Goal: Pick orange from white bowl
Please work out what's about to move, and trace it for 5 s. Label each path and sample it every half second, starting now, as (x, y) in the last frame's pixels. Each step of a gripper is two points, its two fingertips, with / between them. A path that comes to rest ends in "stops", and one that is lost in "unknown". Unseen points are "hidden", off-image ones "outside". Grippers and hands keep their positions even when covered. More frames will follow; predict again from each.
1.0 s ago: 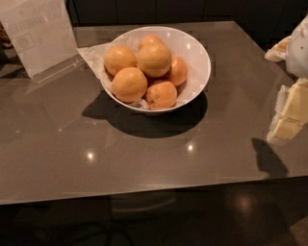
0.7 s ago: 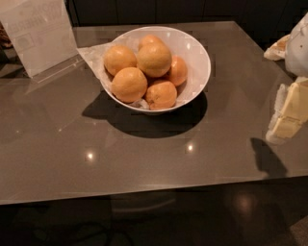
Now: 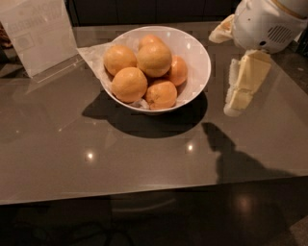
robot gripper: (231, 113)/(210, 38) (202, 97)/(180, 30) (193, 90)/(172, 26) (179, 82)/(160, 25) (178, 83)/(161, 25) (176, 86)/(159, 31) (173, 88)/(158, 36) (168, 88)/(157, 40) (159, 81)/(157, 42) (159, 81)/(158, 44) (158, 85)/(157, 45)

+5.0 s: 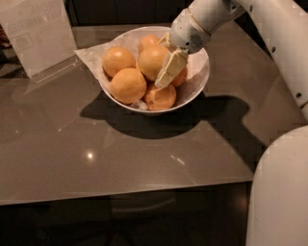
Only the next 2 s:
large orange: (155, 63) (155, 63) (160, 61) (168, 60) (177, 59)
robot gripper: (158, 85)/(157, 45) (157, 85)/(156, 46) (161, 85)/(161, 44) (167, 85)/(170, 41) (173, 86)/(179, 37)

